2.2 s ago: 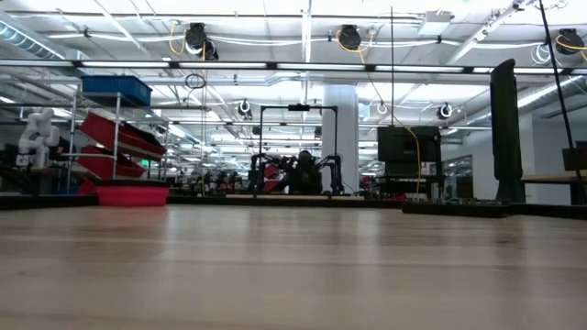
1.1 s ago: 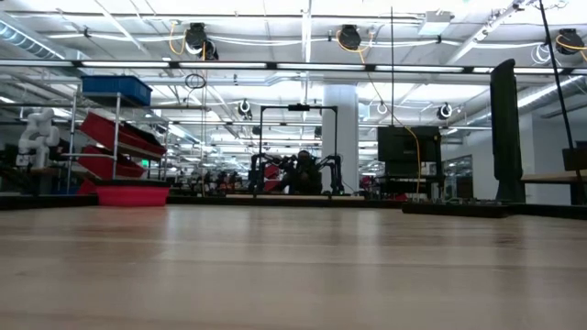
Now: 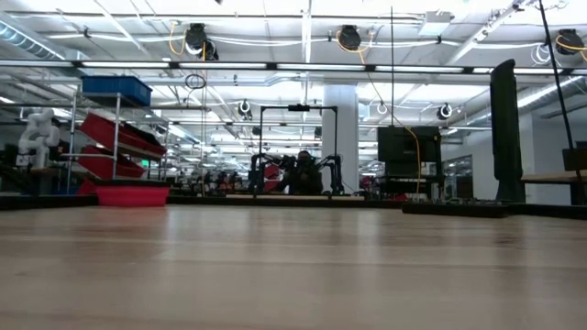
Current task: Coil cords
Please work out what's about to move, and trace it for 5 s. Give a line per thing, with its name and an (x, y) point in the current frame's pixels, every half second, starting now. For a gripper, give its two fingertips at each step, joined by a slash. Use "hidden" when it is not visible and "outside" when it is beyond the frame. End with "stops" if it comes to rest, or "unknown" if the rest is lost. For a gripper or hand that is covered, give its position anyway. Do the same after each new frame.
yellow cord: (218, 1) (205, 7) (194, 13) hidden hidden hidden hidden hidden hidden hidden hidden

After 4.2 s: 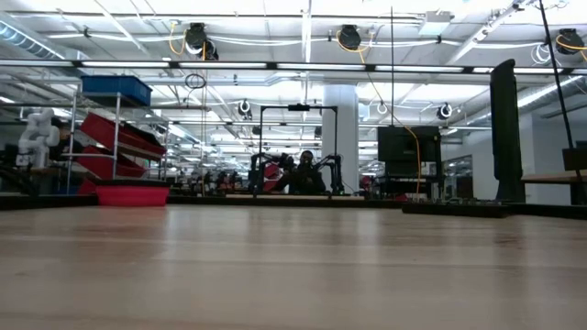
yellow cord: hidden hidden hidden (281, 3) (276, 6) (269, 8) (264, 10) hidden hidden hidden hidden

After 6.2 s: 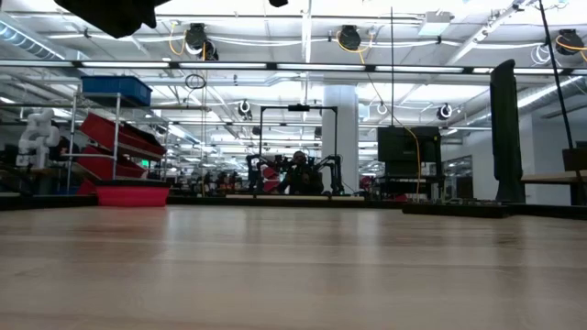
yellow cord: hidden (358, 20) (348, 35) (320, 47) (286, 33) (277, 11) hidden hidden hidden (306, 28) (298, 35)
robot's left gripper: outside outside (349, 3)/(349, 2) (332, 30)/(332, 29) outside outside outside outside outside outside (311, 7)/(312, 3)

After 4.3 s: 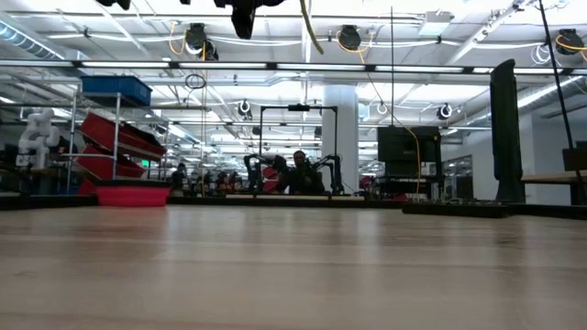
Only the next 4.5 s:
yellow cord: (309, 26) (301, 32) (293, 39) (297, 33) (299, 30) (299, 31) (299, 32) (298, 33) (292, 36) (290, 39)
robot's left gripper: outside outside (310, 11)/(311, 5) (307, 21)/(309, 16) (308, 19)/(309, 14) (308, 19)/(308, 18) (306, 22)/(306, 22) (304, 26)/(305, 26) (298, 28)/(298, 28) (295, 36)/(295, 36)

